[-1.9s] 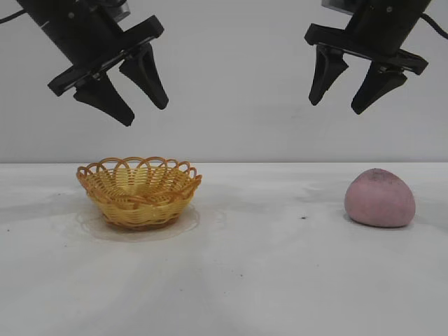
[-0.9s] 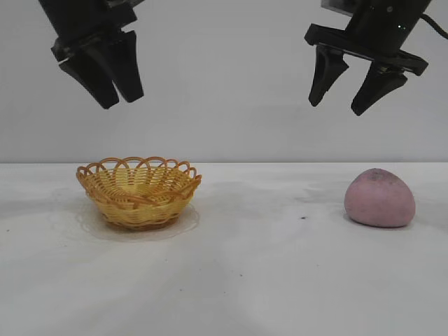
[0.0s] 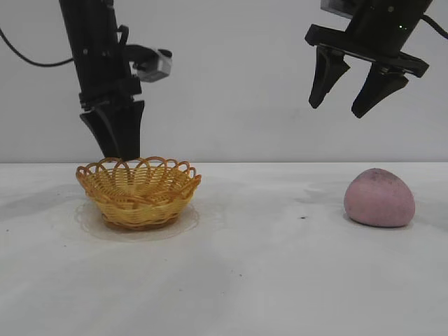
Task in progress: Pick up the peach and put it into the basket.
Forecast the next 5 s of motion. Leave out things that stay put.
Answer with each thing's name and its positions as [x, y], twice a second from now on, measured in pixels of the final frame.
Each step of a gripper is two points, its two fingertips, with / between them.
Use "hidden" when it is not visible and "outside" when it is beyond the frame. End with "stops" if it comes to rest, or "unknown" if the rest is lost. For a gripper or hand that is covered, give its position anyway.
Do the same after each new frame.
yellow wicker basket: [139, 192] [145, 190] [180, 137] [209, 138] [229, 183] [232, 194] stops
robot's left gripper: [121, 165]/[130, 165] [127, 181]/[128, 182] [132, 122]/[132, 122] [146, 141]/[146, 141] [166, 196]/[166, 196] [164, 197]/[187, 180] [142, 187]/[184, 163] [33, 153]/[72, 151] outside outside outside

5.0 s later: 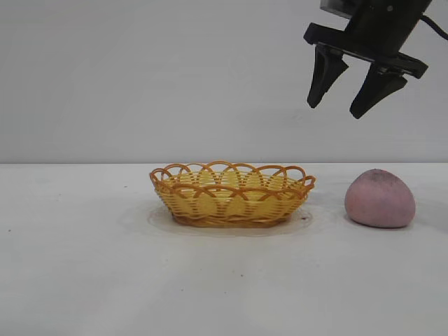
pink peach: [380, 199] [380, 199] [380, 199] [380, 199] [380, 199] [380, 199] [380, 199] [349, 161] [311, 115] [235, 156] [235, 178]
robot's right gripper: [317, 112]/[343, 119] [317, 112]/[344, 120] [320, 113]/[347, 120] [333, 113]/[359, 118] [351, 121]/[379, 128] [373, 112]/[401, 118] [374, 158]/[404, 165] [384, 193]/[389, 194] [324, 114]/[324, 114] [238, 148]/[238, 148] [228, 150]/[258, 157]

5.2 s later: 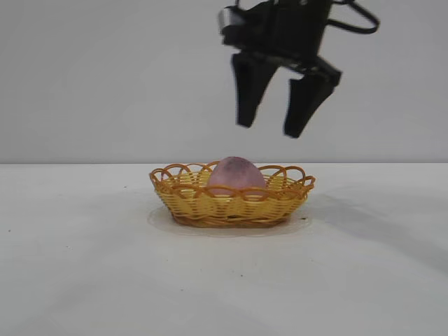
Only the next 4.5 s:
robot's right gripper: [249, 132]/[280, 140] [376, 126]/[409, 129] [432, 118]/outside outside outside stops

